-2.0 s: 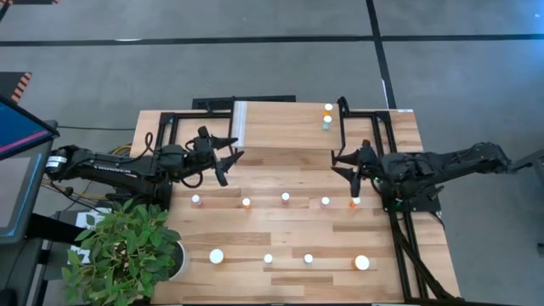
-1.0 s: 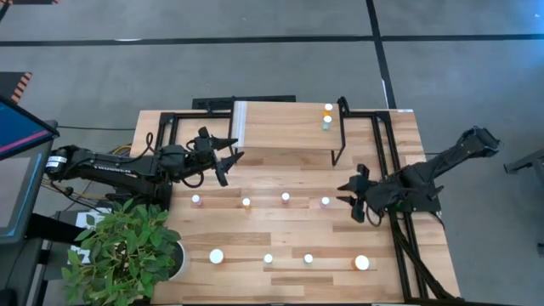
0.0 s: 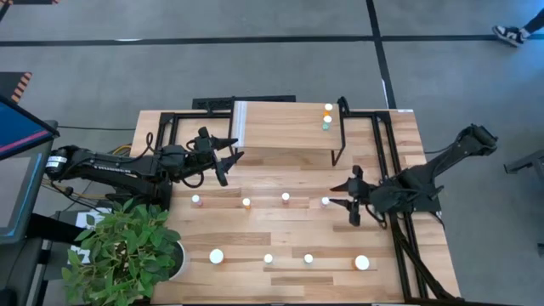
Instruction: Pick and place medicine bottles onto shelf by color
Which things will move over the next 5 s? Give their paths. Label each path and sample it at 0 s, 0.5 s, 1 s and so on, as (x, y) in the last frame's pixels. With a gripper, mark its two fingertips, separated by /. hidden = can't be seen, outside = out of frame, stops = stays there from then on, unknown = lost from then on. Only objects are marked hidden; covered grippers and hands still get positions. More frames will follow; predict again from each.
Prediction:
pink medicine bottle with white cap: (325, 203) (325, 203) (325, 203) (325, 202) (324, 201) (321, 194) (320, 167) (331, 141) (330, 136) (326, 135) (325, 134)
robot's right gripper: (329, 200)/(330, 190) (331, 202)/(332, 193) (327, 206)/(329, 194) (323, 204)/(327, 192) (324, 202)/(326, 193) (319, 200)/(320, 195) (317, 167)/(319, 162) (331, 138)/(334, 134) (327, 136)/(330, 133) (324, 138)/(329, 132) (326, 135)/(333, 127)

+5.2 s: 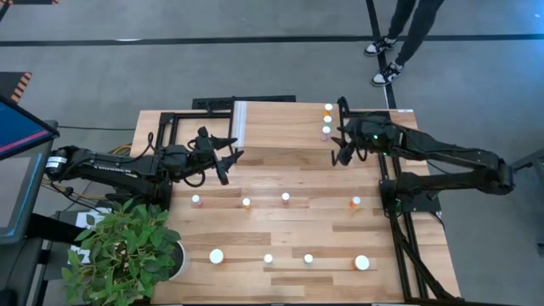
robot's left gripper: (238, 139)/(244, 151) (238, 140)/(244, 151) (238, 140)/(244, 150) (238, 139)/(244, 150) (238, 139)/(244, 150) (242, 148)/(246, 160) (260, 163)/(262, 176) (283, 182)/(283, 194) (288, 185)/(288, 198) (287, 187)/(286, 202) (286, 190)/(285, 205)
robot's right gripper: (330, 138)/(336, 129) (338, 169)/(341, 160) (337, 182)/(338, 172) (336, 181)/(338, 172) (337, 187)/(337, 177) (341, 195)/(340, 185) stops

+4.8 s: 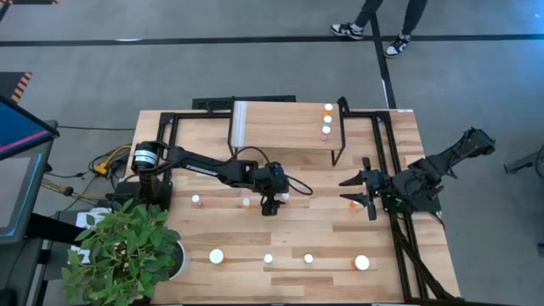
robot's left gripper: (286, 188)/(285, 203) (285, 189)/(285, 204) (287, 189)/(286, 204) (287, 191)/(286, 201) (292, 189)/(291, 197) (290, 191)/(290, 199) (290, 188)/(289, 199) (289, 192)/(289, 204) (287, 192)/(287, 202) (289, 193)/(289, 198) (301, 160)/(300, 166)

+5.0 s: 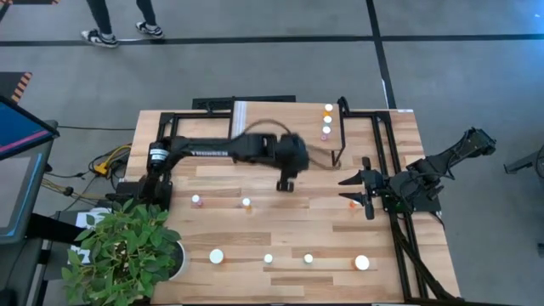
pink medicine bottle with white cap: hidden (294, 110) (294, 109) (292, 107) (292, 109) (293, 109) (295, 111) (302, 108) (314, 106) (318, 107) (316, 111)
robot's left gripper: (301, 160)/(300, 166) (298, 113)/(299, 120) (298, 105)/(299, 114) (295, 102)/(299, 110) (288, 103)/(297, 114) (288, 108)/(296, 118) (289, 109)/(295, 116) (295, 106)/(297, 109) (315, 104)/(317, 107) (316, 106)/(317, 109) (315, 112)/(316, 116)

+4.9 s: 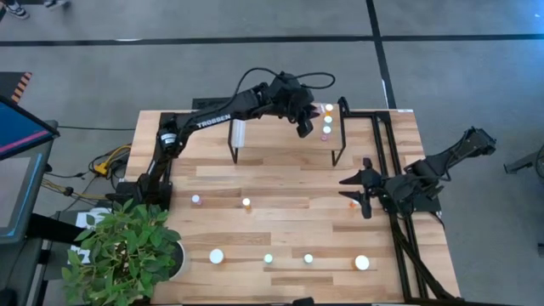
pink medicine bottle with white cap: (318, 110) (309, 116) (284, 121) (279, 143) (293, 165) (302, 168) (301, 172) (301, 172) (301, 172) (300, 172) (301, 161)
robot's left gripper: (316, 111)/(317, 114) (307, 115)/(308, 118) (283, 121)/(284, 124) (279, 140)/(280, 143) (298, 162)/(298, 167) (303, 168)/(303, 172) (303, 169)/(303, 174) (303, 169)/(303, 175) (303, 169)/(303, 175) (303, 167)/(303, 173) (298, 154)/(301, 165)
robot's right gripper: (339, 193)/(339, 183) (338, 194)/(339, 185) (336, 191)/(336, 182) (329, 176)/(331, 165) (318, 174)/(320, 163) (315, 177)/(317, 165) (309, 180)/(310, 167) (303, 174)/(304, 162) (303, 175)/(303, 167) (303, 175)/(303, 168) (302, 163)/(303, 156)

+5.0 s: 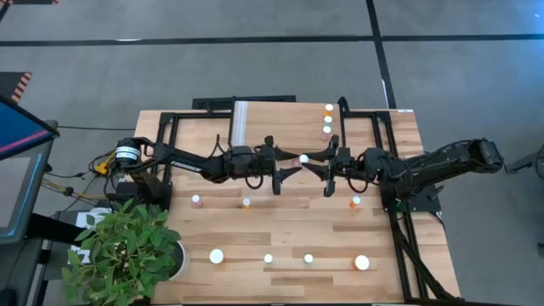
pink medicine bottle with white cap: (301, 161) (304, 141) (307, 118) (302, 116) stops
robot's left gripper: (298, 154)/(301, 165) (286, 142)/(291, 153) (286, 143)/(291, 154) (287, 144)/(292, 155) (287, 144)/(292, 155) (286, 145)/(291, 156) (290, 156)/(293, 168) (291, 162)/(293, 174) (267, 169)/(269, 182) (250, 193)/(251, 205) (248, 196)/(249, 207)
robot's right gripper: (302, 163)/(303, 156) (304, 141)/(307, 135) (305, 114)/(309, 109) (299, 116)/(304, 111) (299, 115)/(304, 110) (298, 112)/(305, 104) (320, 121)/(325, 110) (333, 185)/(333, 175) (332, 193)/(332, 182) stops

